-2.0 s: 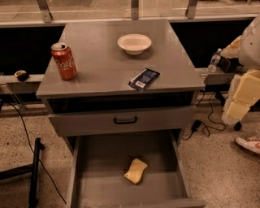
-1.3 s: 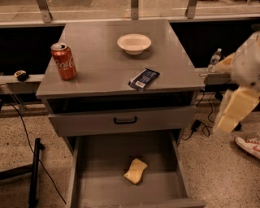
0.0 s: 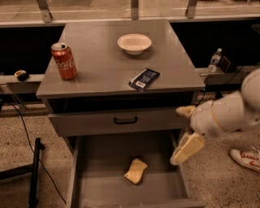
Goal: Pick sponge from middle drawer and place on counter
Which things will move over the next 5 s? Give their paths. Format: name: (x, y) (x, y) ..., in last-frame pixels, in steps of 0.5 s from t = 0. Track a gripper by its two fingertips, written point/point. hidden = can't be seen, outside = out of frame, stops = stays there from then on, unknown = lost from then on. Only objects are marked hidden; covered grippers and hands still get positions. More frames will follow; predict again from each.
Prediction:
robot gripper: (173, 162)/(177, 110) (152, 168)/(162, 124) (147, 167)/(162, 127) (144, 171)/(159, 133) (142, 174)/(157, 138) (141, 175)/(156, 142) (140, 177)/(155, 144) (137, 181)/(149, 148) (131, 191)/(141, 156) (128, 186)/(138, 161) (127, 181)/(135, 162)

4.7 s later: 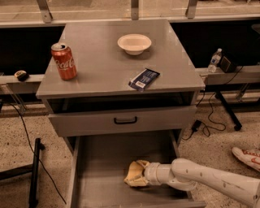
yellow sponge: (135, 173) (133, 174) (136, 169) (142, 162) (149, 157) (149, 158) (151, 155) (158, 139) (168, 116) (163, 85) (162, 61)
robot gripper: (128, 182)/(137, 162) (127, 180)/(134, 163) (130, 174)/(138, 158) (139, 163)/(145, 151) (154, 149)/(155, 144) (154, 149)/(155, 145) (156, 146)/(157, 142) (164, 129)/(166, 124) (175, 105)/(176, 100) (164, 72)/(166, 67) (159, 47)/(160, 42)

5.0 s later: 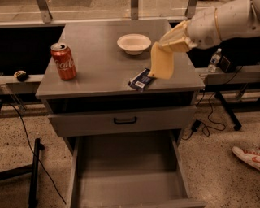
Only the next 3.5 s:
yellow sponge: (162, 61) (167, 55) (169, 59) (171, 66) (171, 72) (171, 74) stops
robot gripper: (159, 47)/(160, 42) (165, 42)/(166, 37) (168, 45)/(169, 41) (169, 54)/(169, 50) (168, 61)/(170, 51) (172, 65)/(175, 46) (185, 67)/(186, 38) (194, 68)/(194, 33)

